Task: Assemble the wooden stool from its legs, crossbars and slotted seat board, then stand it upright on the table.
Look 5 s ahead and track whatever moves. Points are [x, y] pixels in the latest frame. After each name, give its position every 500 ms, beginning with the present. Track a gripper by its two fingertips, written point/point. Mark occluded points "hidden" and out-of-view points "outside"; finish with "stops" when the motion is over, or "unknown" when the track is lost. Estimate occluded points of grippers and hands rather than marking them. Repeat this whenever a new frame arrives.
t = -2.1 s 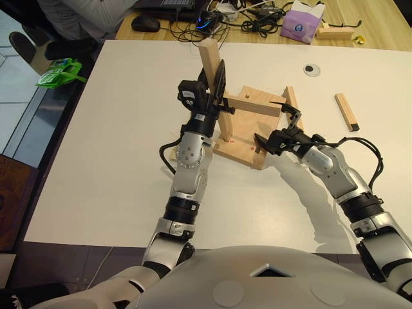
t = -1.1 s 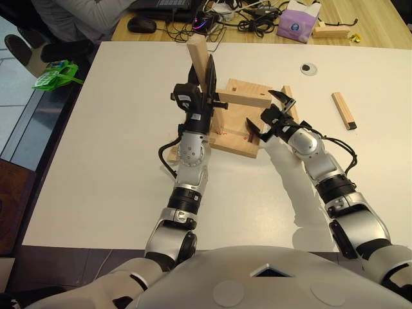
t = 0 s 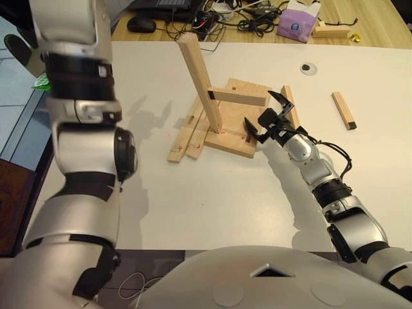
long wooden leg: [202, 85] [199, 98] [203, 96] [202, 96] [213, 105] [216, 108] stops
black-tipped wooden crossbar: [237, 97] [236, 111] [239, 110] [239, 110] [251, 111] stops
long wooden leg: [294, 122] [294, 122] [296, 122] [295, 122] [299, 122] [302, 123] stops
left gripper: outside [201, 13]/[225, 28] [197, 2]/[223, 5] [178, 0]/[212, 0] [97, 0]/[147, 0] [92, 43]/[134, 41] [133, 102]/[169, 111] [155, 141]/[190, 153] [155, 143]/[188, 150] [165, 143]/[198, 149] [180, 136]/[199, 141]
right gripper: [245, 117]/[268, 91] [245, 117]/[269, 92] [247, 117]/[271, 91] [246, 117]/[270, 91] [282, 104]/[316, 83] [296, 136]/[329, 116] [300, 152]/[333, 133] [299, 153]/[333, 135] [294, 144]/[328, 124] [284, 140]/[315, 117] [281, 133]/[313, 108]

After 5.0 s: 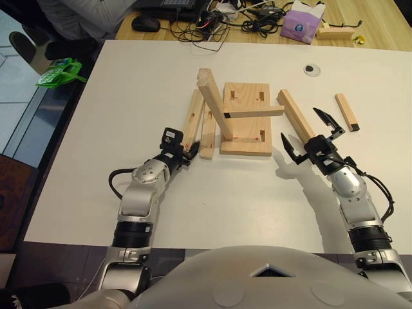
slotted wooden seat board: [247, 118] [249, 118] [250, 118] [250, 118] [250, 118] [250, 118] [250, 118] [250, 118] [250, 118] [254, 118] [259, 119]
long wooden leg: [216, 108] [216, 102] [216, 101] [216, 101] [216, 101] [216, 101] [216, 101] [216, 101] [216, 101] [229, 105] [242, 109]
black-tipped wooden crossbar: [254, 111] [255, 112] [255, 112] [255, 112] [255, 112] [255, 112] [255, 112] [255, 112] [255, 112] [267, 112] [278, 112]
wooden leg marked 4: [192, 123] [186, 114] [155, 60] hidden hidden [188, 3] [188, 5] [196, 5] hidden hidden hidden
left gripper: [180, 136]/[199, 141] [173, 128]/[189, 131] [145, 82]/[164, 82] outside outside [190, 0]/[222, 0] [194, 0]/[225, 0] [203, 0]/[232, 0] [122, 0]/[173, 0] [158, 34]/[198, 40] [194, 68]/[224, 80]
right gripper: [281, 133]/[313, 108] [285, 118]/[322, 93] [300, 94]/[346, 70] [344, 34]/[390, 24] outside outside outside outside outside outside outside

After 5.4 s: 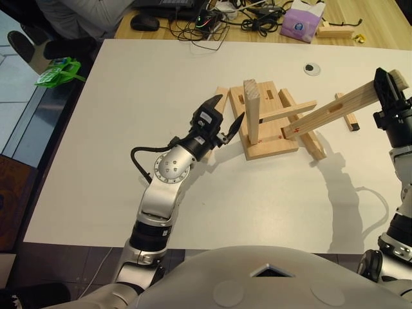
long wooden leg: [252, 112] [256, 113] [260, 112] [262, 110] [259, 111] [258, 111] [258, 110] [257, 109] [255, 105] [257, 103] [261, 104]
black-tipped wooden crossbar: [288, 112] [291, 111] [294, 110] [295, 109] [293, 109] [292, 108] [292, 108] [292, 108] [289, 105] [291, 103] [294, 103]
wooden leg marked 4: [344, 106] [333, 101] [328, 99] [329, 99] [326, 98] [325, 97] [325, 96] [325, 96] [324, 95] [326, 92] [330, 90]
left gripper: [223, 95]/[245, 112] [222, 89]/[245, 106] [221, 85]/[245, 102] [220, 83]/[244, 101] [219, 83]/[243, 100] [218, 82]/[242, 99] [217, 80]/[241, 97] [214, 79]/[239, 94] [214, 77]/[239, 92] stops
right gripper: [379, 68]/[396, 70] [353, 64]/[367, 64] [340, 62]/[353, 61] [341, 62]/[354, 62] [336, 61]/[350, 60] [334, 61]/[348, 59] [335, 60]/[348, 59] [334, 60]/[348, 59] [333, 60]/[346, 59] [340, 47]/[359, 47] [354, 26]/[383, 25]

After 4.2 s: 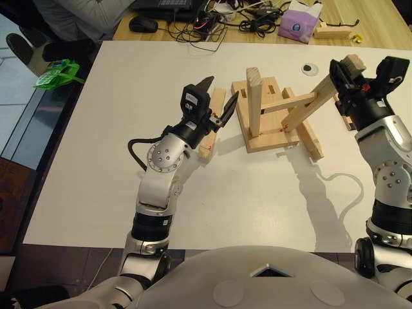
slotted wooden seat board: [264, 114] [266, 113] [268, 113] [269, 112] [270, 112] [270, 113] [270, 115] [271, 115] stops
long wooden leg: [254, 103] [258, 103] [262, 104] [265, 104] [266, 105] [267, 107] [266, 108] [267, 109] [272, 106] [301, 83] [330, 61]
black-tipped wooden crossbar: [288, 104] [292, 103] [296, 102] [299, 102] [299, 103] [300, 106] [299, 107] [299, 109] [302, 108] [314, 98] [325, 89]
wooden leg marked 4: [323, 94] [327, 91] [331, 88] [335, 86] [334, 87] [334, 90] [334, 92] [336, 94] [337, 96] [338, 101] [339, 106]
long wooden leg: [303, 123] [304, 123] [305, 122] [306, 122] [306, 122] [306, 122] [306, 122] [307, 122] [310, 121] [319, 114] [329, 108]
left gripper: [214, 76]/[239, 91] [212, 78]/[237, 92] [211, 80]/[236, 94] [211, 80]/[235, 94] [214, 79]/[238, 93] [215, 81]/[238, 95] [214, 81]/[238, 94] [213, 81]/[236, 94] [218, 77]/[243, 89] [262, 74]/[286, 92] [306, 72]/[330, 95]
right gripper: [332, 60]/[345, 59] [346, 38]/[369, 38] [359, 17]/[393, 17] [355, 11]/[392, 9] [314, 43]/[330, 40] [312, 55]/[320, 55] [301, 80]/[307, 80] [299, 87]/[304, 86] [303, 96]/[307, 93] [290, 105]/[295, 102] [278, 113]/[283, 111]

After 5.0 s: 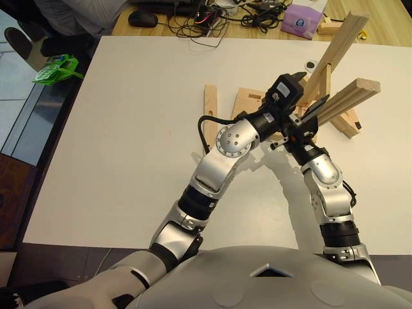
slotted wooden seat board: [274, 117] [304, 130] [290, 154] [288, 161] [294, 158] [284, 146] [280, 144] stops
long wooden leg: [330, 61] [330, 57] [303, 73] [299, 80] [306, 77] [268, 73] [257, 73] stops
black-tipped wooden crossbar: [325, 89] [351, 80] [331, 98] [328, 104] [334, 100] [299, 86] [289, 83] stops
wooden leg marked 4: [339, 106] [376, 95] [369, 102] [370, 105] [373, 104] [335, 80] [325, 73] stops
long wooden leg: [329, 108] [336, 97] [338, 96] [339, 96] [339, 96] [341, 95] [340, 95] [341, 95] [311, 105] stops
black-tipped wooden crossbar: [350, 111] hidden hidden hidden hidden hidden hidden hidden [319, 111] stops
left gripper: [306, 72]/[330, 95] [292, 69]/[316, 88] [280, 68]/[304, 84] [264, 65]/[288, 79] [245, 63]/[270, 74] [229, 62]/[254, 70] [185, 81]/[210, 86] [184, 82]/[209, 88] [185, 91]/[209, 95] [181, 92]/[205, 95] [179, 94]/[202, 96]
right gripper: [278, 113]/[283, 111] [342, 108]/[347, 108] [299, 140]/[301, 137] [309, 157]/[309, 154] [343, 164]/[343, 161] [319, 126]/[320, 122] [370, 92]/[373, 89] [390, 80]/[395, 79] [324, 117]/[348, 106] [323, 126]/[341, 122] [324, 153]/[347, 149]

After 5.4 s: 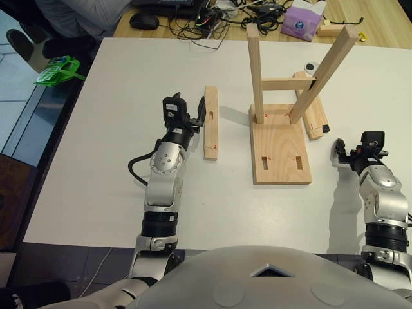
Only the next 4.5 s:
slotted wooden seat board: [280, 144] [280, 144] [274, 145] [271, 145] stops
long wooden leg: [256, 73] [256, 73] [245, 78] [238, 81] stops
black-tipped wooden crossbar: [289, 83] [289, 83] [277, 84] [270, 85] stops
wooden leg marked 4: [324, 73] [324, 73] [311, 72] [303, 71] stops
long wooden leg: [309, 106] [309, 106] [299, 102] [294, 100] stops
black-tipped wooden crossbar: [321, 113] [321, 113] [318, 109] [319, 106] [325, 106] [315, 74] [302, 34] [277, 8] [269, 14] [268, 9]
left gripper: [180, 92]/[203, 95] [182, 90]/[205, 93] [183, 89]/[207, 92] [180, 86]/[205, 88] [172, 79]/[197, 80] outside outside outside outside outside
right gripper: [339, 138]/[367, 135] [323, 134]/[351, 129] [312, 125]/[339, 121] [309, 119]/[332, 116] [319, 118]/[332, 118] [312, 84]/[324, 82] [299, 42]/[315, 36] [280, 30]/[299, 8] [279, 43]/[297, 23] [278, 38]/[295, 16]

